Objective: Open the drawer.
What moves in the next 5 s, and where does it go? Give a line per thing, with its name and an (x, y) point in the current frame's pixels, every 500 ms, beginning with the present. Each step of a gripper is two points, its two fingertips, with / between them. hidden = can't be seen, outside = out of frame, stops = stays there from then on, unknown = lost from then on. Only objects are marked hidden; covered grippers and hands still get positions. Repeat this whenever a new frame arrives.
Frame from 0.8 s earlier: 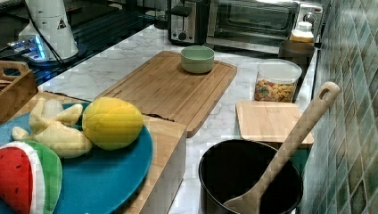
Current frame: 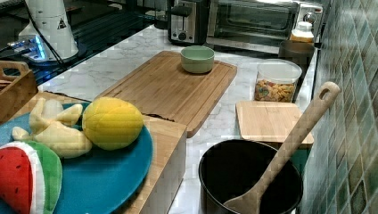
wooden drawer with black handle: (80, 148) (80, 148) (80, 148) (80, 148) (80, 148) (80, 148) (80, 148) (80, 148) (80, 148) (80, 147) (84, 141)
black robot gripper: outside (170, 19)/(192, 15) (154, 35)/(176, 30) (137, 52)/(159, 46) (117, 69)/(141, 61) (95, 87)/(123, 77) (84, 100)/(114, 89) (92, 108)/(122, 98) (103, 117)/(132, 106) (113, 123)/(142, 112) (118, 116)/(146, 106)

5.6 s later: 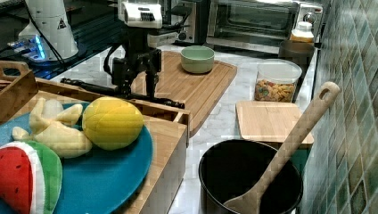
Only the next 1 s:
wooden drawer with black handle: (89, 135) (106, 115) (117, 103)
black robot gripper: (125, 107)/(150, 99) (141, 90)/(163, 84) (150, 80)/(171, 75)

